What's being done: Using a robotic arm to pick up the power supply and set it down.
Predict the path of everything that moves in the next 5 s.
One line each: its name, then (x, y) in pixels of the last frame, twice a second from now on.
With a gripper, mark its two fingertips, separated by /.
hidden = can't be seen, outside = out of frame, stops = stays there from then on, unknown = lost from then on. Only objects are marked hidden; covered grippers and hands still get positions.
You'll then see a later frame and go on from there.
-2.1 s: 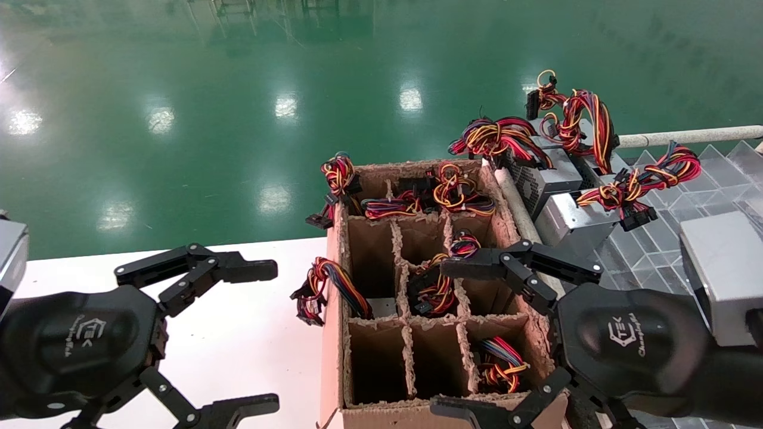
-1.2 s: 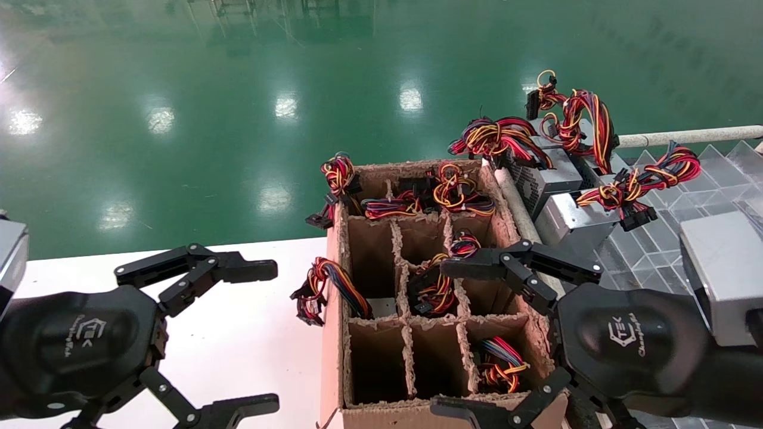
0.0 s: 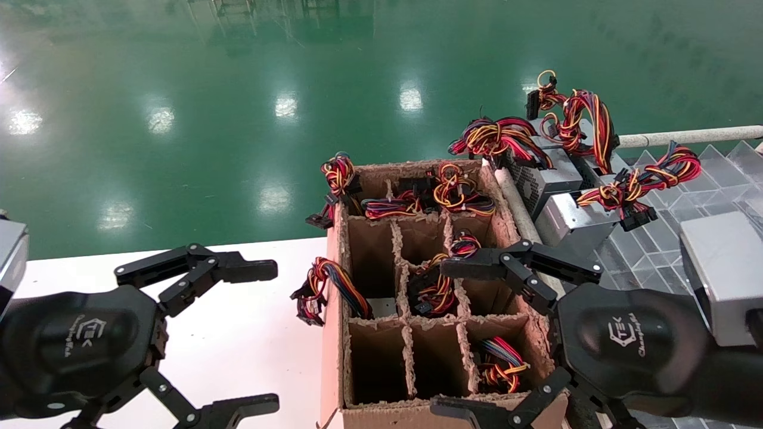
grey power supply with coloured cables: (361, 223) (361, 223) (361, 223) (361, 223) (361, 223) (361, 223) (356, 226) (355, 225) (357, 214) (359, 169) (379, 124)
robot's left gripper: (275, 405)/(276, 276) (280, 397)/(280, 280) (292, 372)/(291, 297) (299, 345)/(298, 319) (299, 335)/(299, 328) stops
robot's right gripper: (456, 392)/(460, 284) (451, 363)/(463, 273) (403, 234)/(433, 190) (359, 174)/(393, 152) (341, 174)/(369, 157) (336, 184)/(351, 173) (328, 185)/(334, 179) (318, 171)/(323, 164) (327, 146)/(329, 137) (333, 70)/(332, 58) outside

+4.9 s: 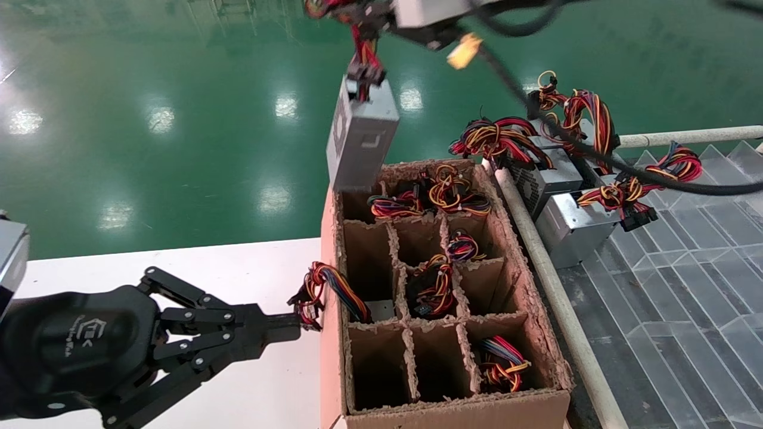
grey power supply with coloured cables: (360, 123) (454, 131) (604, 138) (745, 136) (724, 130) (696, 127) (669, 124) (649, 123) (642, 126) (635, 129) (624, 138)
robot's right gripper: outside outside outside outside outside (709, 25)/(710, 14) (712, 19)/(714, 8) (699, 23)/(702, 12) (702, 26)/(705, 16) (672, 36)/(675, 27) (636, 55)/(638, 47)

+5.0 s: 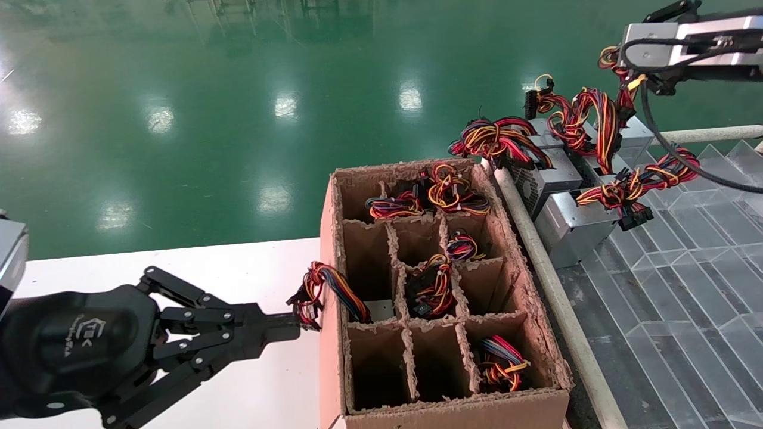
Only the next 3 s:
robot's left gripper: (299, 335)/(299, 328) (299, 335)/(299, 328) (299, 335)/(299, 328) (299, 335)/(299, 328) (299, 336)/(299, 327) (298, 351)/(297, 314) (288, 381)/(288, 291)
robot's right gripper: (636, 55)/(638, 47) (626, 55)/(628, 46) (616, 28)/(621, 6) (547, 64)/(560, 19) (487, 126)/(510, 72) (457, 188)/(481, 130) (449, 301)/(464, 220)

